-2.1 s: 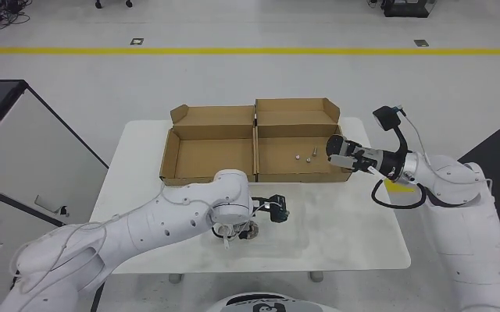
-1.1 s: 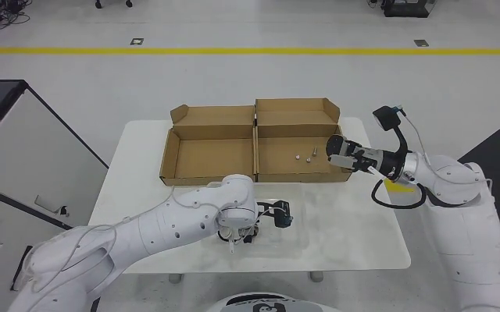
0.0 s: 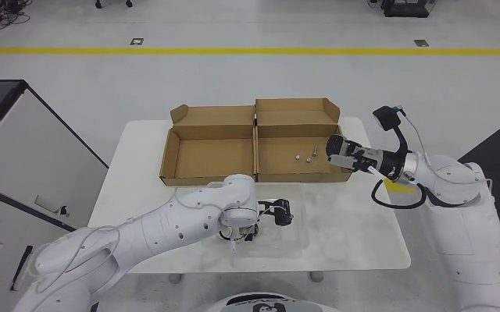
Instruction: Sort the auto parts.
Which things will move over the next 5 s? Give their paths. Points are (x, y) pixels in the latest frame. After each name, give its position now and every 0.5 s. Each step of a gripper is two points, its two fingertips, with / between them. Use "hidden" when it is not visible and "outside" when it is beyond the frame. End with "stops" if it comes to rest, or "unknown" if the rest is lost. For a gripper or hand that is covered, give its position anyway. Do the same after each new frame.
metal flange hub: (250, 230) (250, 230) (253, 228) (257, 223) (260, 215) (254, 188) (248, 161) (237, 147) (232, 145) (206, 125) (182, 110)
robot's left gripper: (250, 219)/(250, 240) (248, 218)/(249, 239) (249, 224)/(249, 228) (259, 216)/(259, 220) (261, 213)/(261, 217) (259, 190)/(260, 194) (256, 156)/(257, 159) (234, 146)/(233, 150) (231, 141)/(229, 145) (209, 121)/(205, 125) (174, 99)/(167, 103)

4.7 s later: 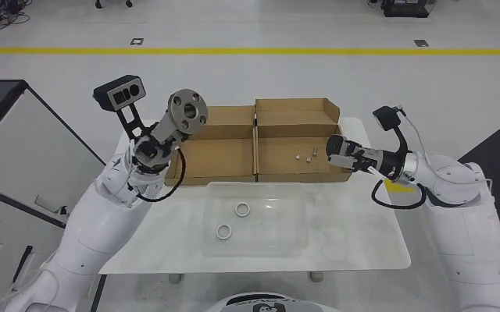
metal flange hub: (188, 112) (177, 110) (166, 108) (165, 111) (165, 116) (145, 112) (166, 112) (196, 115) (216, 120) (228, 128) (240, 136)
robot's left gripper: (188, 107)/(183, 110) (182, 105)/(176, 109) (207, 125)/(203, 129) (139, 97)/(130, 102) (196, 123)/(191, 127) (153, 108)/(145, 113) (144, 105)/(135, 110) (200, 120)/(195, 123) (230, 105)/(229, 107) (230, 126)/(231, 128) (239, 130)/(241, 133)

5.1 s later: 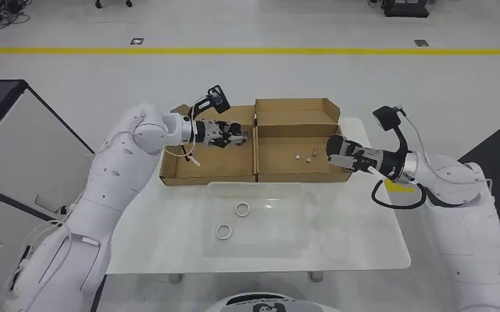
metal flange hub: (243, 137) (239, 152) (238, 153) (235, 156) (233, 160) (233, 161) (233, 161) (233, 161) (233, 161) hidden hidden
robot's left gripper: (239, 133)/(241, 136) (237, 147)/(238, 150) (236, 150)/(237, 153) (232, 152)/(233, 155) (232, 155)/(234, 160) (223, 130)/(235, 162) (227, 110)/(237, 145) (230, 117)/(238, 157) (229, 145)/(238, 192) (231, 153)/(239, 201) (236, 174)/(241, 223)

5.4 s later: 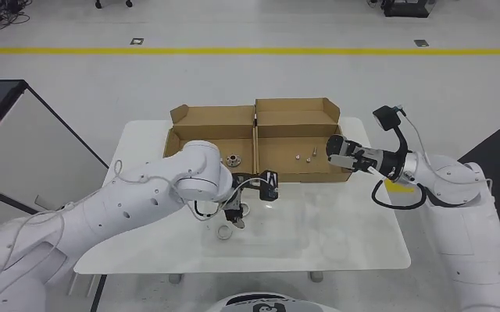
robot's left gripper: (243, 181)/(241, 229) (245, 203)/(242, 227) (246, 198)/(243, 220) (245, 197)/(243, 216) (244, 195)/(242, 210) (245, 198)/(243, 213) (247, 203)/(244, 223) (246, 203)/(244, 220) (247, 202)/(245, 219) (246, 210)/(246, 211) (252, 202)/(252, 202)

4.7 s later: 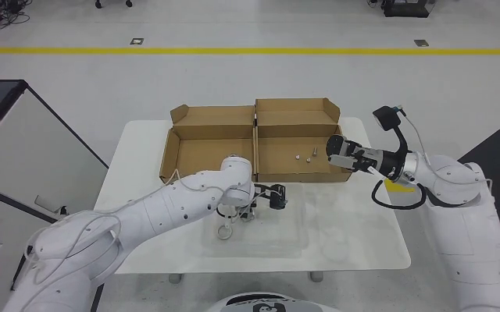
silver metal ring: (248, 214) (255, 207) (252, 190) (247, 171) (241, 161) (227, 143) (172, 103) (164, 97) (175, 104) (184, 109) (198, 118)
robot's left gripper: (247, 208)/(247, 209) (256, 200)/(256, 201) (252, 184)/(252, 184) (248, 168)/(248, 169) (243, 153)/(243, 153) (243, 144)/(243, 144) (187, 90)/(186, 90) (159, 75)/(158, 75) (207, 105)/(206, 105) (172, 87)/(171, 87) (219, 115)/(219, 115)

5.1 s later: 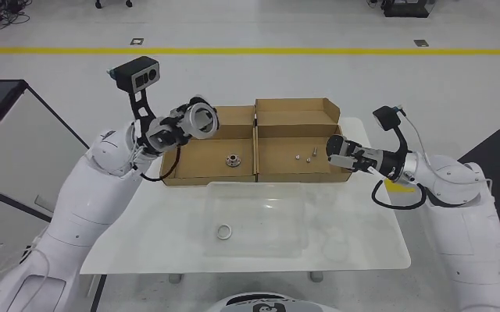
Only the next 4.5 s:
silver metal ring: (202, 121) (167, 99) (175, 98) (210, 97) (221, 118) (227, 127) (229, 139) (220, 144) (211, 152) (211, 155)
robot's left gripper: (213, 112)/(213, 112) (183, 88)/(182, 89) (185, 87)/(185, 87) (218, 90)/(218, 90) (223, 115)/(223, 115) (221, 124)/(221, 124) (229, 137)/(229, 137) (217, 139)/(217, 139) (208, 148)/(208, 149) (210, 151)/(210, 152)

